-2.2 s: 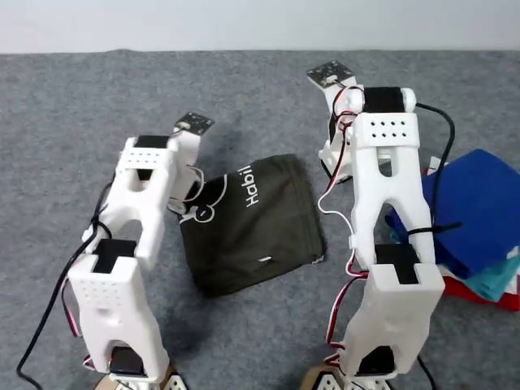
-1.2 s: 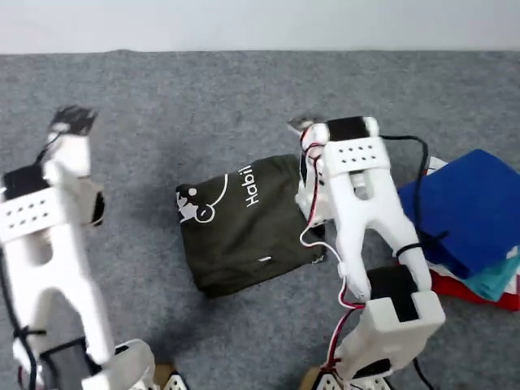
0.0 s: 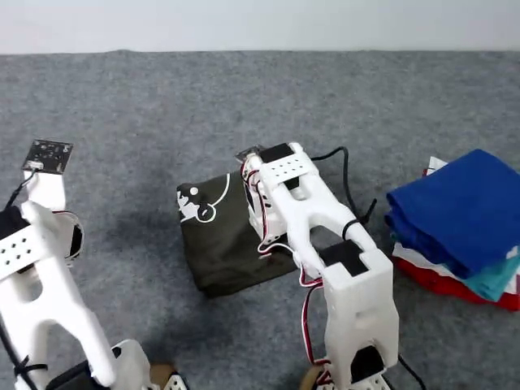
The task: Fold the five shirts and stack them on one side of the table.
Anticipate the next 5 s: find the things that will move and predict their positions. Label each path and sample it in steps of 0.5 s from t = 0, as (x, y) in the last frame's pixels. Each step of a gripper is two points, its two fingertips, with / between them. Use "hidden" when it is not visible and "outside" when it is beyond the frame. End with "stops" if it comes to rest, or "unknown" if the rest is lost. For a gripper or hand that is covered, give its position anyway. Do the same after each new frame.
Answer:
dark green printed shirt: (250, 224) (261, 219) (270, 205) (279, 191) (280, 188) (280, 188) (280, 188) (287, 185) (344, 155) (399, 141) (433, 174)
right gripper: (279, 233)/(291, 226) (305, 223)/(314, 217) (315, 196)/(326, 190) (326, 169)/(339, 163) (314, 167)/(331, 163) (296, 171)/(319, 170) (277, 175)/(307, 177) (293, 175)/(309, 176) (346, 148)/(358, 148) (396, 135)/(408, 138) (448, 162)/(460, 166)

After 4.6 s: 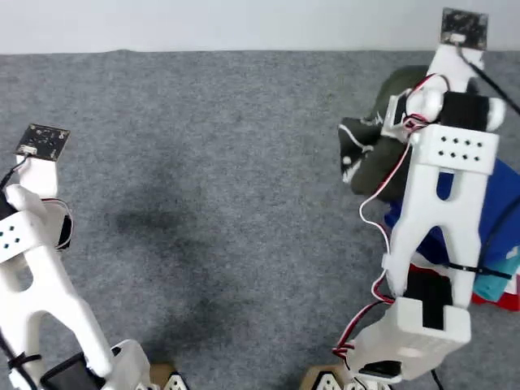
dark green printed shirt: (409, 140) (439, 182) (454, 195) (466, 207) (466, 213) (461, 214) (457, 215) (457, 218) (457, 221) (457, 220) (462, 216)
left gripper: (64, 241)/(53, 241) (65, 242)/(54, 242) (67, 243)/(54, 243) (77, 241)/(65, 239) (83, 241)/(71, 237) (83, 241)/(71, 237) (83, 241)/(71, 237) (83, 241)/(71, 237) (83, 241)/(71, 237) (84, 242)/(72, 239) (85, 244)/(72, 241)
right gripper: (405, 134)/(418, 137) (458, 169)/(470, 173) (483, 185)/(494, 190) (504, 206)/(513, 213) (480, 218)/(491, 223) (432, 217)/(444, 219) (401, 219)/(416, 218) (441, 228)/(458, 228) (481, 238)/(501, 238) (469, 200)/(486, 201) (473, 204)/(486, 206)

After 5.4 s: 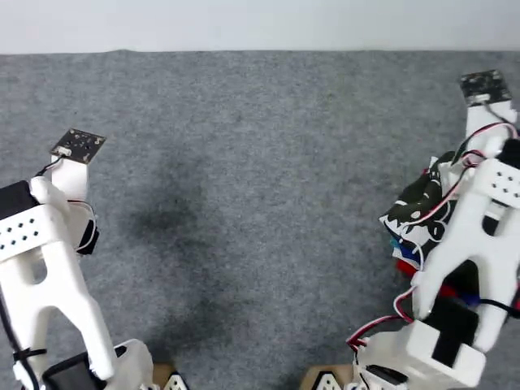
dark green printed shirt: (460, 215) (453, 214) (455, 214) (460, 214) (459, 215) (459, 216) (457, 219) (456, 222) stops
right gripper: (450, 202)/(466, 202) (432, 216)/(447, 216) (478, 223)/(494, 225) (504, 240)/(516, 243) (496, 243)/(510, 246) (487, 246)/(504, 249) (476, 236)/(492, 237) (464, 226)/(480, 226) (453, 216)/(469, 214) (433, 221)/(449, 219) (432, 224)/(448, 221)

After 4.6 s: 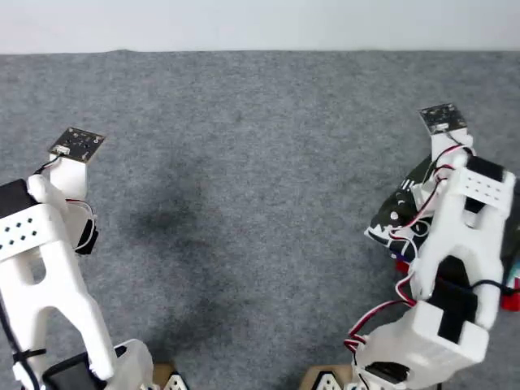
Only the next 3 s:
left gripper: (84, 246)/(72, 243) (82, 248)/(70, 245) (80, 264)/(63, 268) (119, 257)/(105, 260) (144, 260)/(132, 261) (161, 269)/(150, 268) (175, 276)/(163, 274)
right gripper: (429, 222)/(444, 219) (433, 224)/(449, 221) (425, 231)/(443, 234) (392, 256)/(408, 260) (372, 272)/(387, 275) (359, 281)/(374, 283) (349, 289)/(364, 289)

